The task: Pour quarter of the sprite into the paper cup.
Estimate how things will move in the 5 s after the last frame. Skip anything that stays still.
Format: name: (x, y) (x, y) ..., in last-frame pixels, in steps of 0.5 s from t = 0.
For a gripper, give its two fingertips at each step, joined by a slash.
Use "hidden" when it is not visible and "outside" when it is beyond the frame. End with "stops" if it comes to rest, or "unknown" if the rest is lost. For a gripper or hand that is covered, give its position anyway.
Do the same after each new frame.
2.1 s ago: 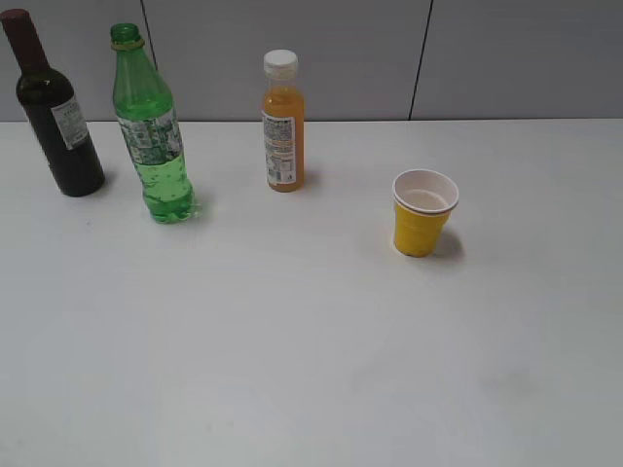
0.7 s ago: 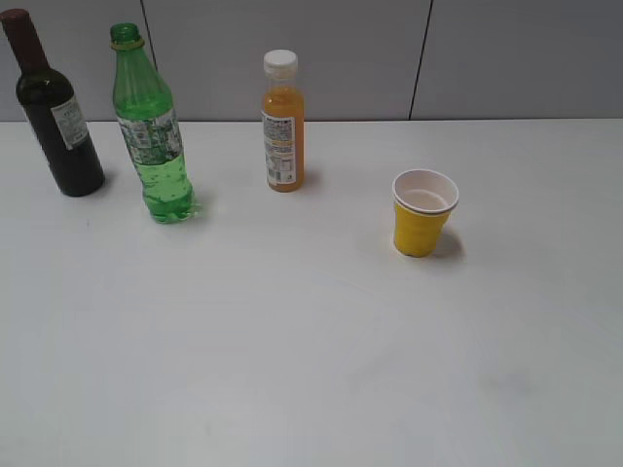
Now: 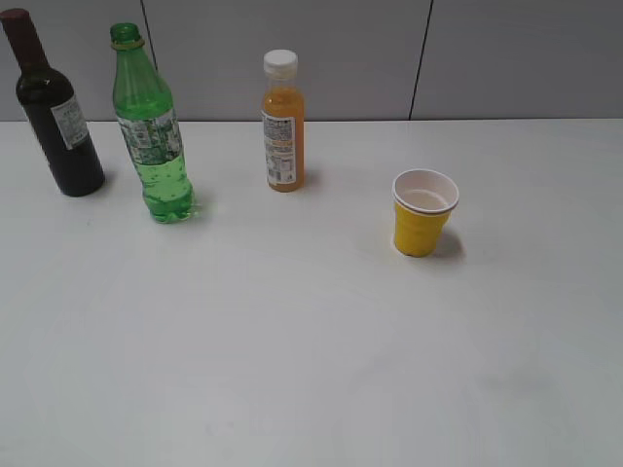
robot's right gripper: outside (620, 144)/outside (563, 184)/outside (491, 204)/(552, 185) (450, 217)/(503, 200) (429, 233)/(478, 216) (417, 250)/(465, 235) (409, 257)/(460, 243) (400, 256)/(449, 244) (390, 244)/(437, 233) (390, 237)/(434, 228)

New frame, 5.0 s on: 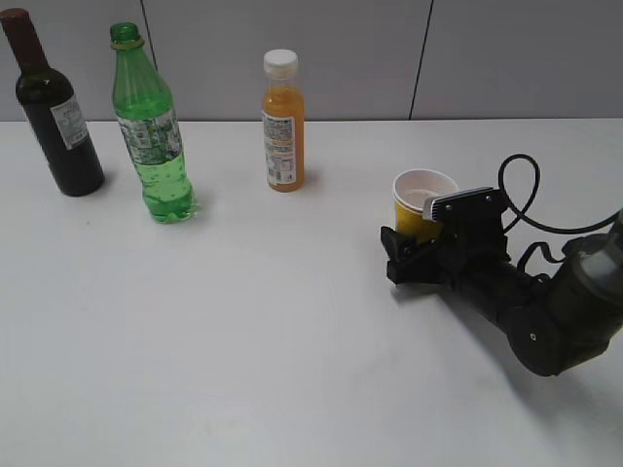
yellow paper cup: (424, 212) (424, 212) (425, 212) (423, 209) (402, 212) (345, 242) (294, 261) (271, 268) (262, 272) (260, 277) (264, 279)
robot's right gripper: (391, 237)/(434, 228) (385, 232)/(425, 222) (387, 228)/(421, 220) (389, 226)/(419, 219) (363, 213)/(391, 201) (307, 273)/(325, 242) (258, 296)/(269, 258) (236, 305)/(246, 268) (231, 305)/(241, 271) (233, 315)/(243, 279) (240, 321)/(251, 277)

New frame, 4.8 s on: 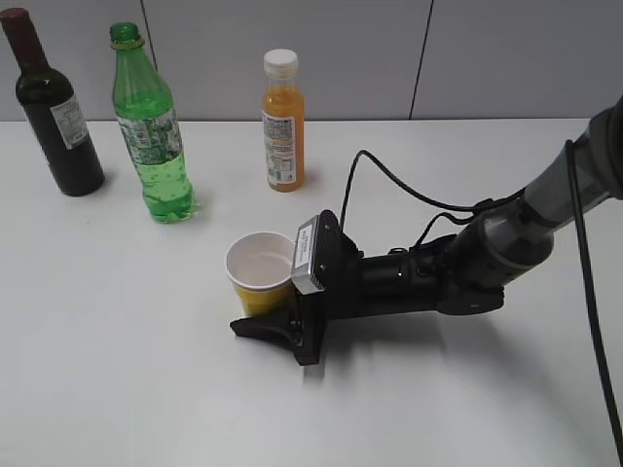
robot's right gripper: (235, 321)/(246, 276) (251, 321)/(260, 278) (317, 318)/(326, 276) (374, 235)/(394, 200) (468, 162)/(509, 146) (529, 102)/(574, 94) (539, 93)/(596, 90) (616, 135)/outside outside outside outside

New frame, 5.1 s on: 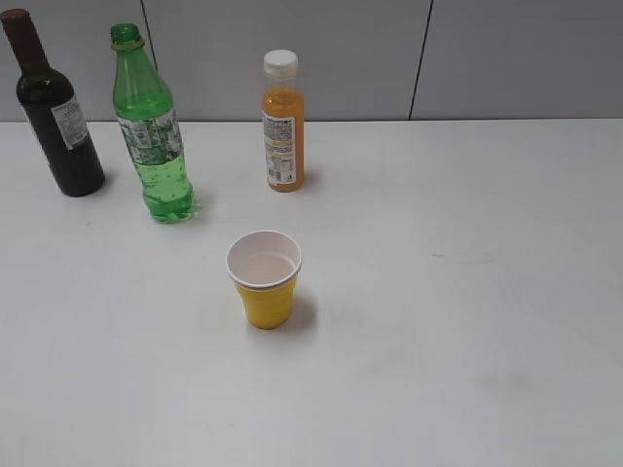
robot's left gripper: outside outside outside outside outside outside outside outside outside outside outside/(52, 131)

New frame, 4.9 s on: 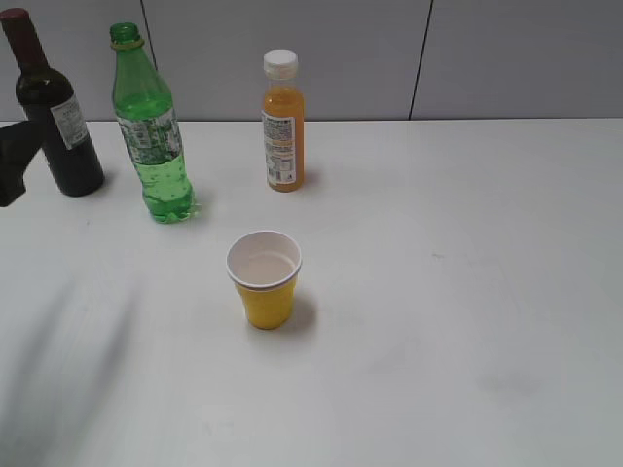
green Sprite bottle: (151, 129) (151, 129) (151, 129) (151, 129) (150, 129) (150, 129) (148, 128) (151, 129) (147, 134) (112, 156) (110, 164)
robot's left gripper: outside/(29, 122) (43, 134)/(109, 148) (80, 139)/(140, 151) (105, 154)/(160, 165) (125, 142)/(177, 151) (141, 135)/(191, 141) (145, 135)/(194, 141) (159, 133)/(192, 138) (157, 138)/(188, 143) (109, 161)/(147, 165) (95, 167)/(140, 176)

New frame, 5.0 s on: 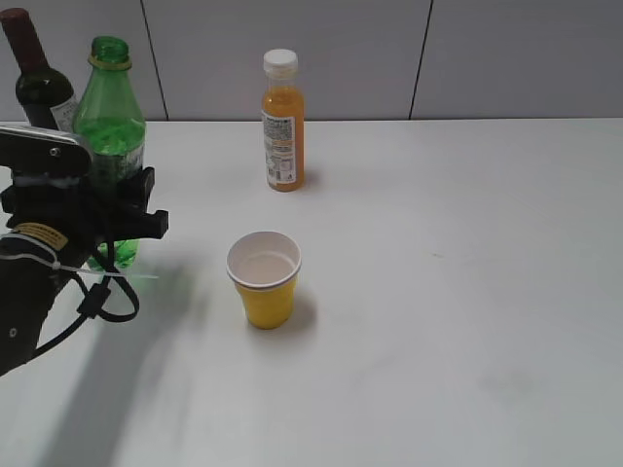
green Sprite bottle: (110, 161) (105, 205) (111, 218) (119, 228) (122, 231) (123, 219) (122, 221) (121, 222) (121, 223) (122, 199) (124, 164)
robot's left gripper: (98, 166)/(143, 175) (81, 201)/(126, 217) (95, 211)/(137, 234) (98, 206)/(134, 237) (102, 204)/(132, 239) (103, 189)/(129, 225) (107, 185)/(126, 224) (108, 185)/(124, 224) (108, 185)/(121, 225) (128, 192)/(162, 225) (110, 191)/(151, 205)

